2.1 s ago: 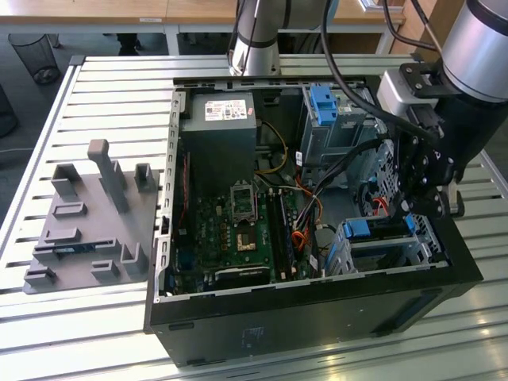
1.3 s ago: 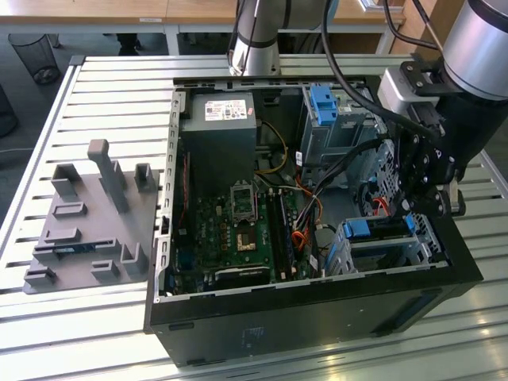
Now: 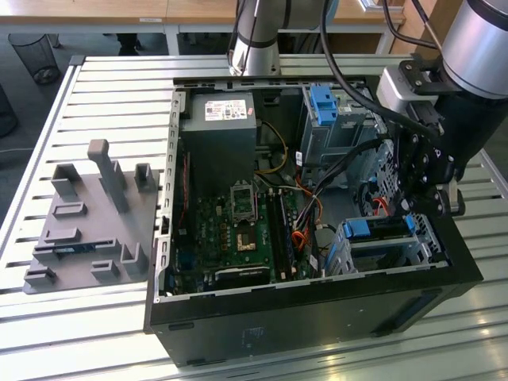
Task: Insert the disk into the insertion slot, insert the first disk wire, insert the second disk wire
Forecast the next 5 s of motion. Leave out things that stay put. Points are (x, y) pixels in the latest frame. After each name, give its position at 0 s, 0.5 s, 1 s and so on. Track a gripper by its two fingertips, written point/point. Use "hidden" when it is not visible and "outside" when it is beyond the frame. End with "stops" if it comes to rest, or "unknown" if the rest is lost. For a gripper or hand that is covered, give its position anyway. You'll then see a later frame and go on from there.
black two-finger gripper: (392, 213)/(395, 218) (387, 212)/(389, 218) (384, 210)/(386, 217) (382, 208)/(384, 214) (379, 206)/(381, 212) (376, 204)/(378, 210) (374, 201)/(376, 207) (371, 195)/(374, 202) (369, 188)/(371, 194) (366, 182)/(368, 188) (364, 177)/(367, 183)

